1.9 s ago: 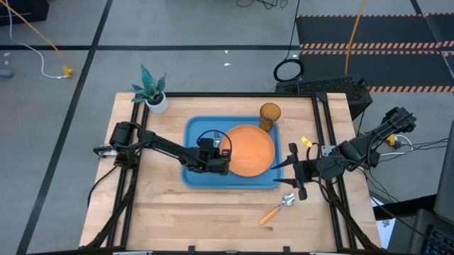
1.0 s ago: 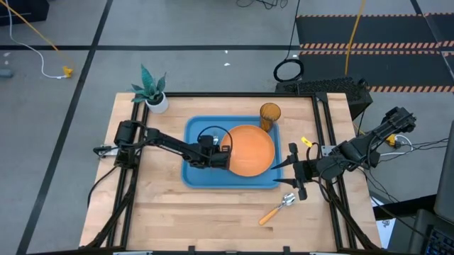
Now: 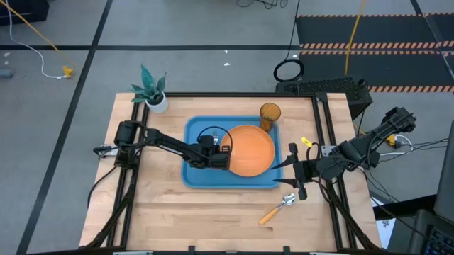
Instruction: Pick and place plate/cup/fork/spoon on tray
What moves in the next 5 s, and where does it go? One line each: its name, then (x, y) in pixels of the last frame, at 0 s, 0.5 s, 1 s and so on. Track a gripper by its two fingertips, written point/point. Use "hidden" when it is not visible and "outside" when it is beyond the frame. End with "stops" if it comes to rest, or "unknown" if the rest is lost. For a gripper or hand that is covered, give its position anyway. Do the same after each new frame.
spoon with orange handle: (278, 208) (278, 208) (278, 208) (278, 208) (278, 208) (278, 208) (278, 208) (278, 209) (277, 209) (277, 208) (270, 195)
robot's left gripper: (214, 146)/(217, 146) (214, 146)/(217, 146) (214, 146)/(217, 146) (214, 145)/(219, 145) (214, 139)/(217, 141) (224, 145)/(227, 149) (229, 155)/(230, 159) (229, 164)/(231, 169) (230, 164)/(231, 169) (231, 164)/(233, 168) (237, 166)/(238, 172)
robot's right gripper: (273, 179)/(271, 169) (273, 179)/(271, 169) (273, 179)/(271, 169) (273, 179)/(271, 169) (281, 200)/(276, 190) (285, 214)/(281, 206) (280, 214)/(276, 206) (279, 212)/(276, 206) (280, 208)/(279, 207) (279, 209)/(279, 209) (272, 198)/(272, 197)

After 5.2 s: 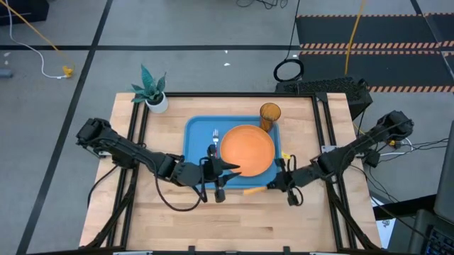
spoon with orange handle: (266, 188) (262, 183) (260, 180) (260, 178) (260, 178) (260, 177) (260, 176) (260, 176) (253, 175) (240, 175) (222, 164)
robot's left gripper: (240, 167)/(241, 172) (259, 168)/(262, 184) (260, 170)/(262, 184) (259, 170)/(262, 184) (258, 170)/(261, 183) (257, 170)/(259, 180) (258, 173)/(258, 177) (258, 173)/(258, 176) (255, 177)/(256, 179) (242, 173)/(243, 175) (220, 163)/(222, 165)
robot's right gripper: (267, 189)/(267, 188) (262, 181)/(262, 180) (262, 180)/(262, 179) (262, 178)/(262, 177) (261, 178)/(261, 177) (260, 177)/(260, 176) (260, 176)/(260, 176) (259, 176)/(259, 175) (261, 175)/(261, 167) (279, 164)/(277, 155) (279, 155)/(279, 146)

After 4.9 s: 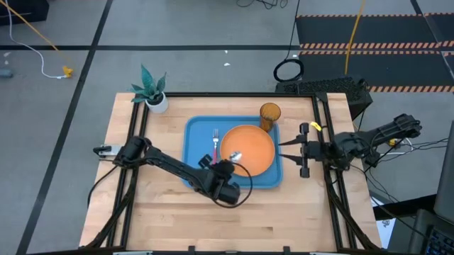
spoon with orange handle: (225, 167) (210, 152) (194, 132) (206, 146) (204, 151) stops
robot's left gripper: (225, 166)/(227, 168) (206, 151)/(209, 153) (192, 131)/(195, 132) (206, 146)/(208, 146) (205, 149)/(207, 149) (203, 147)/(205, 147) (201, 149)/(204, 149) (200, 151)/(204, 151) (196, 147)/(202, 147) (196, 128)/(202, 130) (201, 124)/(205, 129)

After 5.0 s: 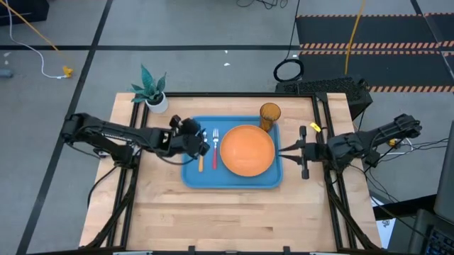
robot's left gripper: (201, 124)/(205, 129) (215, 149)/(216, 151) (210, 162)/(210, 162) (201, 166)/(201, 166) (200, 169)/(200, 170) (198, 164)/(198, 164) (197, 167)/(197, 167) (197, 164)/(197, 165) (193, 162)/(193, 163) (189, 160)/(189, 160) (190, 157)/(190, 157)
robot's right gripper: (279, 155)/(279, 151) (278, 156)/(278, 156) (275, 159)/(275, 159) (276, 163)/(276, 163) (277, 167)/(277, 167) (279, 163)/(279, 163) (283, 157)/(283, 157) (285, 157)/(285, 157) (286, 158)/(286, 158) (285, 155)/(285, 155) (284, 150)/(284, 150)

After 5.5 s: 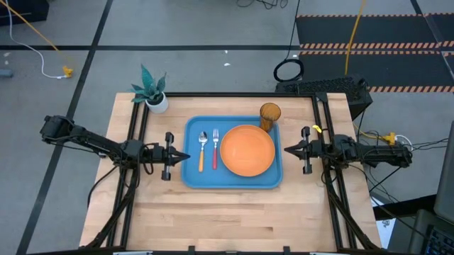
robot's left gripper: (190, 157)/(190, 157) (188, 155)/(188, 155) (185, 150)/(185, 150) (185, 149)/(185, 150) (181, 147)/(181, 147) (175, 145)/(175, 145) (177, 145)/(177, 146) (178, 145)/(178, 146) stops

